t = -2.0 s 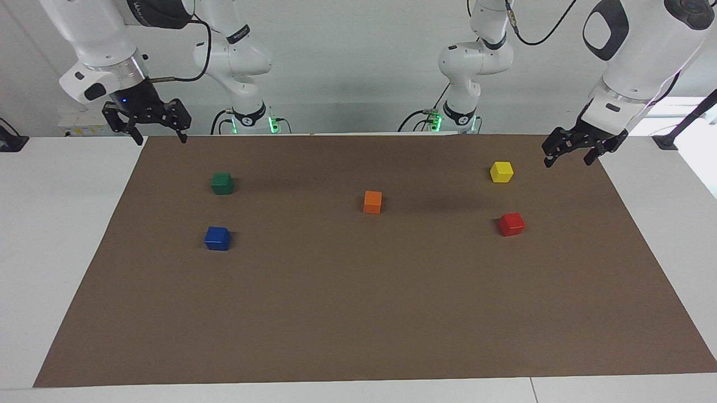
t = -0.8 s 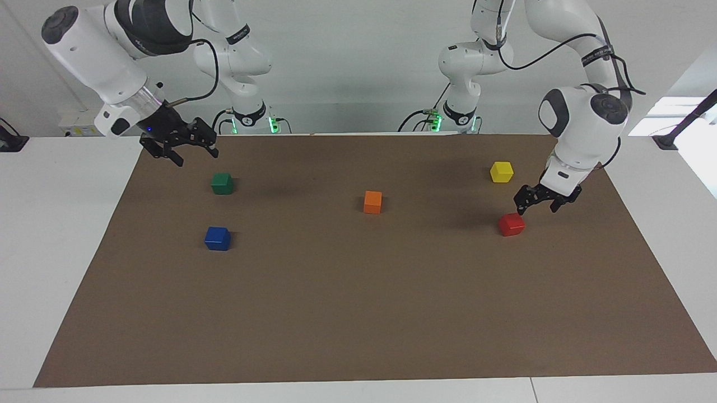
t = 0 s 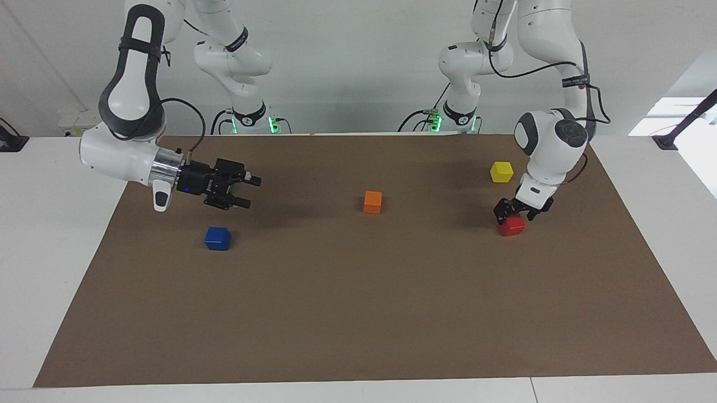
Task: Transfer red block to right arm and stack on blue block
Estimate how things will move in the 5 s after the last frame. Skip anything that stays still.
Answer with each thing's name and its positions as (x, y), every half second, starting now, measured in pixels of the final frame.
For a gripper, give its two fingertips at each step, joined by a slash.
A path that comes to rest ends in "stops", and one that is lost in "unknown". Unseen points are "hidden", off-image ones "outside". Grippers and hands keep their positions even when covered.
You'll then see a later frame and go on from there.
red block: (512, 225) (514, 224) (487, 189) (429, 144) (396, 141) (376, 143) (366, 144) (366, 146) (369, 147) (372, 139) (374, 132)
robot's left gripper: (502, 223)/(529, 219) (505, 226)/(520, 222) (482, 188)/(495, 181) (422, 144)/(428, 131) (394, 152)/(392, 137) (375, 152)/(372, 137) (364, 151)/(362, 137) (366, 153)/(364, 139) (390, 162)/(385, 137) (464, 176)/(463, 152) (530, 192)/(542, 172)
robot's right gripper: (251, 204)/(261, 183) (291, 195)/(284, 169) (334, 181)/(313, 157) (360, 165)/(331, 147) (367, 161)/(337, 146) (373, 159)/(344, 145) (382, 153)/(358, 141) (380, 151)/(363, 142) (381, 153)/(365, 143) (386, 149)/(371, 138) (384, 143)/(375, 128)

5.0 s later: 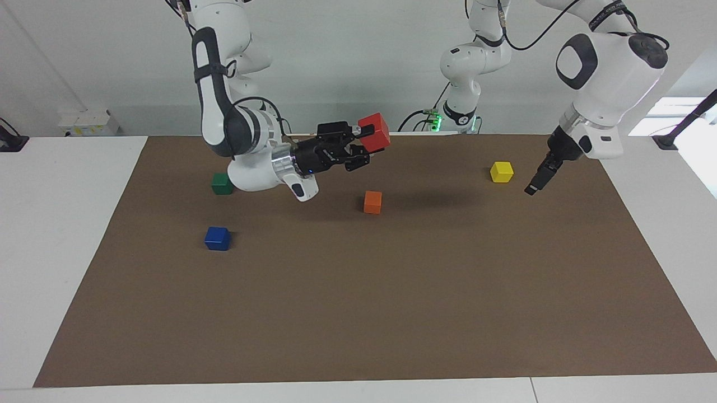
red block: (374, 132) (345, 129) (306, 144) (255, 166) (229, 190) (212, 213) (212, 226) (209, 232) (205, 233) (210, 233) (215, 233)
robot's left gripper: (530, 192)/(542, 172) (544, 198)/(569, 184) (551, 189)/(582, 179) (537, 191)/(568, 182) (540, 180)/(574, 174) (541, 185)/(577, 181) (541, 186)/(577, 182) (547, 181)/(584, 177) stops
robot's right gripper: (384, 143)/(375, 128) (354, 135)/(353, 118) (305, 157)/(317, 144) (247, 176)/(267, 170) (217, 193)/(238, 192) (202, 220)/(222, 221) (203, 232)/(222, 233) (201, 239)/(220, 240) (197, 239)/(215, 241) (202, 238)/(220, 240) (197, 236)/(226, 238)

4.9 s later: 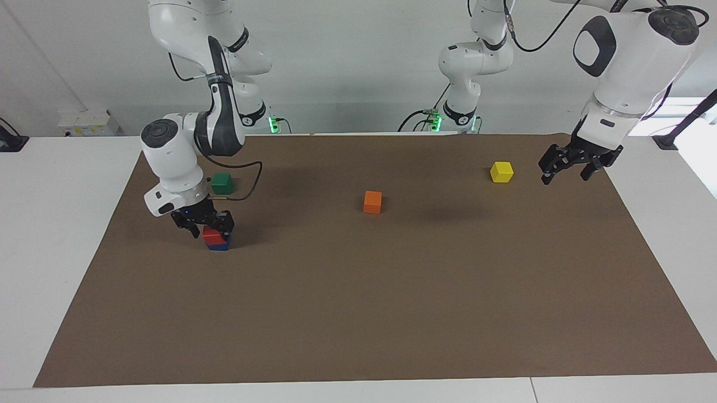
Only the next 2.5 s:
robot's right gripper: (198, 236)/(225, 239) (191, 231)/(224, 233) (176, 210)/(213, 209) (159, 161)/(199, 159) (149, 146)/(189, 145) (152, 152)/(191, 150)

